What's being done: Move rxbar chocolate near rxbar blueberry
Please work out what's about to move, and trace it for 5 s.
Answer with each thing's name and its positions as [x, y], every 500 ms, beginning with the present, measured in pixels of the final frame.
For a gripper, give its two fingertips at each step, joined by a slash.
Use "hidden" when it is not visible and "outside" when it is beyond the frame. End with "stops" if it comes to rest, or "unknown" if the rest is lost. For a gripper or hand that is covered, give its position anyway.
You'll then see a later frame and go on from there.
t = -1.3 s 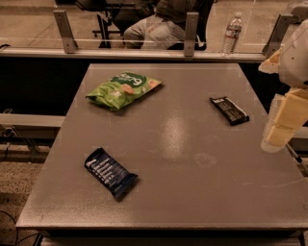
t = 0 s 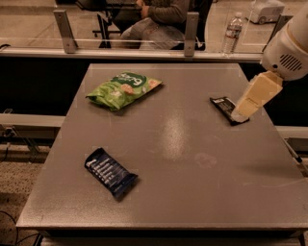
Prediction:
black chocolate RXBAR: [230, 111] [230, 111] [230, 111] [230, 111] [230, 111] [230, 111] [231, 111] [230, 110] [222, 110] [200, 121] [167, 139]
robot gripper: [236, 118]/[263, 67] [229, 111]/[257, 68] [226, 110]/[254, 74] [224, 113]/[252, 83] [218, 116]/[249, 93] [218, 118]/[248, 98] [223, 117]/[243, 102] [226, 116]/[237, 105] [220, 117]/[229, 105] [201, 129]/[208, 115] [175, 150]/[178, 132]

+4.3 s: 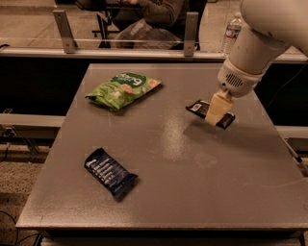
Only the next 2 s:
black chocolate RXBAR: [210, 114] [178, 133] [160, 145] [149, 154] [138, 163]
robot gripper: [210, 123]/[218, 109] [184, 143]/[188, 126] [168, 156]/[171, 138] [158, 165]/[160, 146] [148, 174]/[150, 155]

